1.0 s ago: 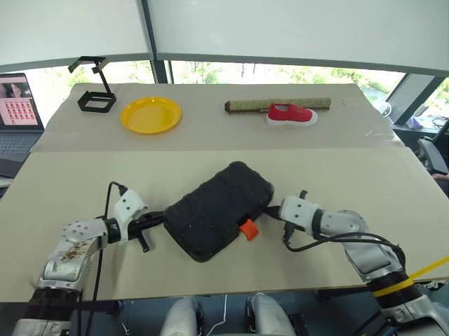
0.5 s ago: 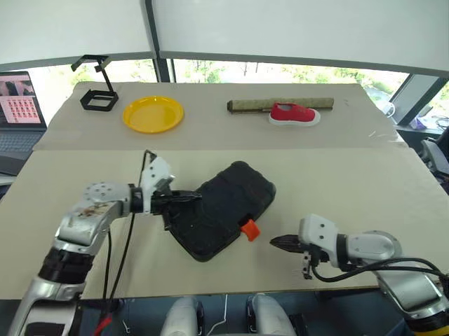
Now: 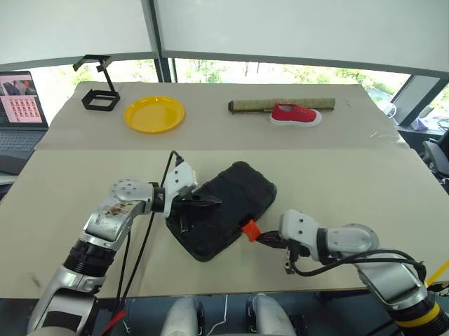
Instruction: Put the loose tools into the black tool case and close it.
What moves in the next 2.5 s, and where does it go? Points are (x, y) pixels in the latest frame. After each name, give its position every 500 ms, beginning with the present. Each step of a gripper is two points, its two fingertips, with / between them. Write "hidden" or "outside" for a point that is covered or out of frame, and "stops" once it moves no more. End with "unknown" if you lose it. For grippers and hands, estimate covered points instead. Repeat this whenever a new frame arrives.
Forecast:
black tool case with orange latch: (221, 211) (220, 210) (218, 209) (216, 209) (213, 208) (209, 208)
right gripper: (256, 240)/(257, 238) (252, 236)/(252, 233) (247, 231)/(248, 229) (248, 234)/(249, 231) (242, 230)/(243, 228) (236, 226)/(236, 224)

